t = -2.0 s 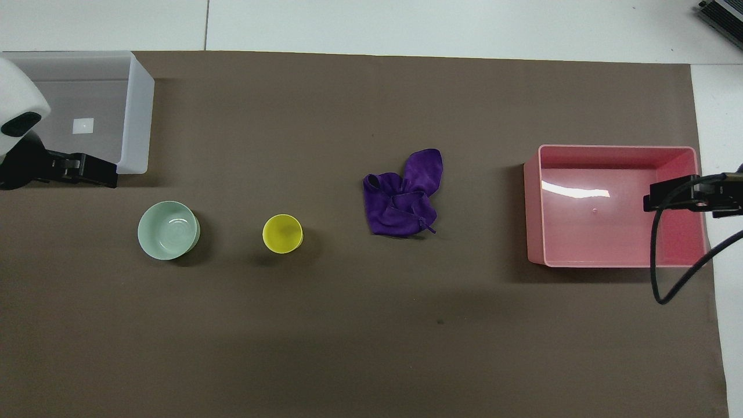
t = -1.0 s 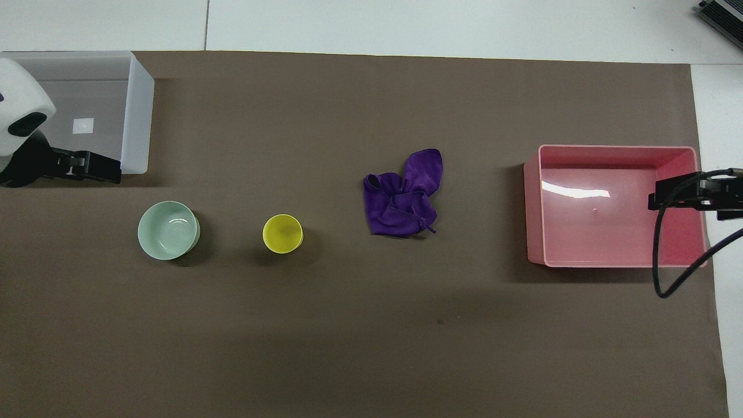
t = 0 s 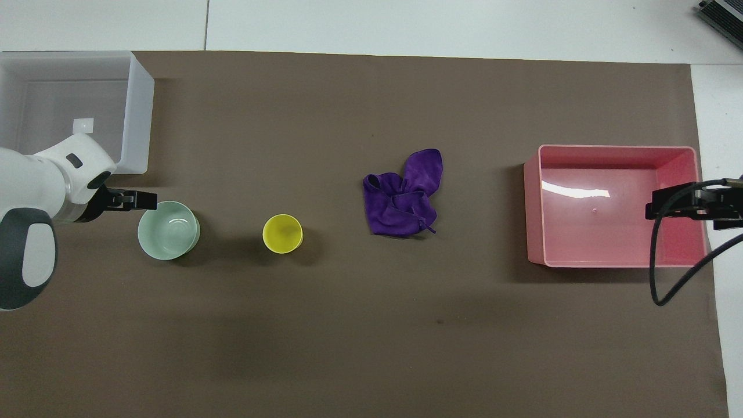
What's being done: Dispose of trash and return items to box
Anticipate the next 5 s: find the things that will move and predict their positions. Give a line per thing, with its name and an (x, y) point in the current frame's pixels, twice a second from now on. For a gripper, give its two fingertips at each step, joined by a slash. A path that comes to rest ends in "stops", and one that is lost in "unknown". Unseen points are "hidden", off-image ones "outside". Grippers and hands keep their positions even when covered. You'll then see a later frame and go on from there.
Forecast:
pale green bowl: (168, 230) (168, 230) (168, 230) (169, 222) (138, 184) (81, 129) (62, 95) (68, 102) (69, 114) stops
crumpled purple cloth: (403, 195) (403, 195) (403, 195) (403, 195) (403, 195) (403, 195) (403, 195) (405, 197) (416, 195) (450, 183) (518, 175)
robot's left gripper: (148, 201)/(98, 199) (161, 218)/(117, 219) (164, 230)/(127, 231) (147, 226)/(145, 226) (110, 182)/(108, 182) (46, 127)/(45, 127) (26, 94)/(24, 94) (40, 102)/(39, 102) (41, 113)/(40, 113) (37, 121)/(24, 120) (43, 104)/outside
robot's right gripper: (715, 221)/(651, 212) (713, 219)/(649, 211) (699, 204)/(636, 198) (609, 177)/(553, 179) (526, 165)/(479, 169) (458, 181)/(417, 187) (423, 188)/(385, 197) (415, 194)/(394, 200) (416, 195)/(413, 195) (457, 176)/(453, 176) (522, 168)/(518, 168)

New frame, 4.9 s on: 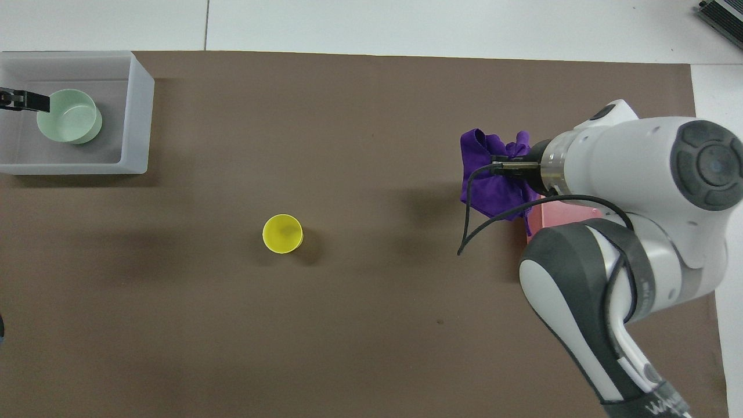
yellow cup: (282, 233) (282, 233) (282, 233) (282, 233) (282, 233) (277, 221) (232, 175) (122, 128) (59, 108) (55, 114) (64, 119)
crumpled purple cloth: (499, 174) (589, 176) (620, 188) (610, 196) (603, 203) (601, 210) stops
robot's left gripper: (40, 105)/outside (86, 125)/(33, 117) (190, 170)/(141, 166) (267, 207)/(222, 207) (276, 227)/(241, 226) (264, 222)/(263, 222) (220, 177)/(218, 177) (109, 129)/(107, 130) (35, 106)/(34, 106) (32, 114)/(31, 114) (45, 117)/(34, 119)
robot's right gripper: (507, 168)/(503, 168) (600, 166)/(596, 166) (631, 182)/(626, 183) (620, 190)/(616, 190) (610, 196)/(604, 196) (626, 192)/(589, 191) (602, 193)/(557, 187) (652, 198)/(598, 190) (712, 217)/(648, 207) (734, 217)/(665, 211) (731, 220)/(662, 215)

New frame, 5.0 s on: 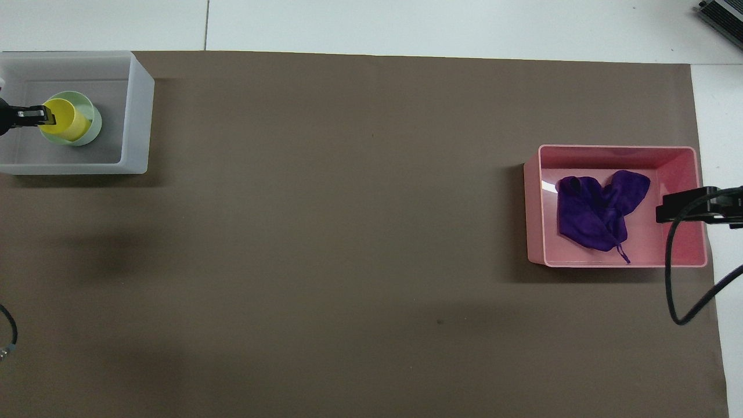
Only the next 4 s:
robot's left gripper: (46, 117)/(33, 119) (61, 109)/(14, 109) (104, 117)/(54, 107) (105, 135)/(51, 122) (92, 163)/(32, 147) (110, 177)/(50, 161) (103, 178)/(40, 164) (95, 179)/(31, 168) (88, 178)/(25, 168)

